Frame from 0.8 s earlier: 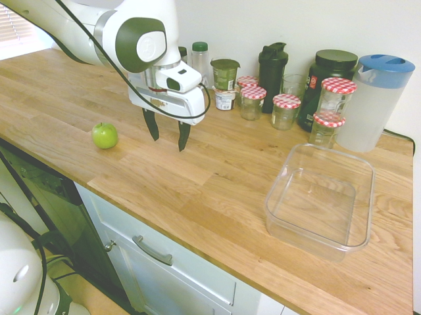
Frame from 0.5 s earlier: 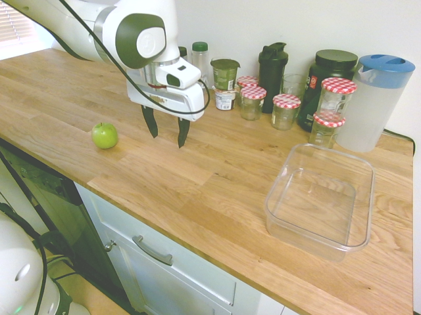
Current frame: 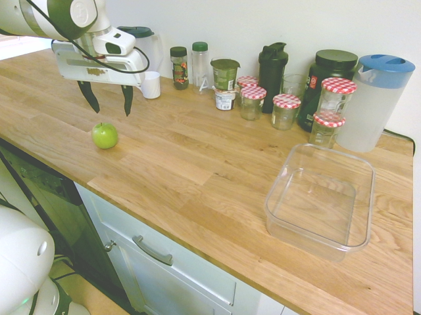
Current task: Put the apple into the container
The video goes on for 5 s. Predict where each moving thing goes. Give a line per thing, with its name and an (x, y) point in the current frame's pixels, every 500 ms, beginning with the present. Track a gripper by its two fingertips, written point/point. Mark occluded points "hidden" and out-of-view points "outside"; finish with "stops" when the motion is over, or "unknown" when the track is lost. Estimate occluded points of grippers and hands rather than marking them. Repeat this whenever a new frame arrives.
green apple: (105, 136) (105, 136) (105, 135) (105, 135) (114, 125) (161, 99) (241, 122) (293, 160) (308, 175) (314, 183) (319, 190)
gripper: (132, 113)/(104, 110) (113, 123)/(83, 124) (115, 132)/(86, 135) (119, 134)/(91, 137) (120, 129)/(98, 131) (174, 98)/(152, 94) (257, 129)/(233, 118) (308, 169)/(280, 154) (328, 194)/(301, 179) (333, 199)/(306, 183) (334, 162)/(297, 145)

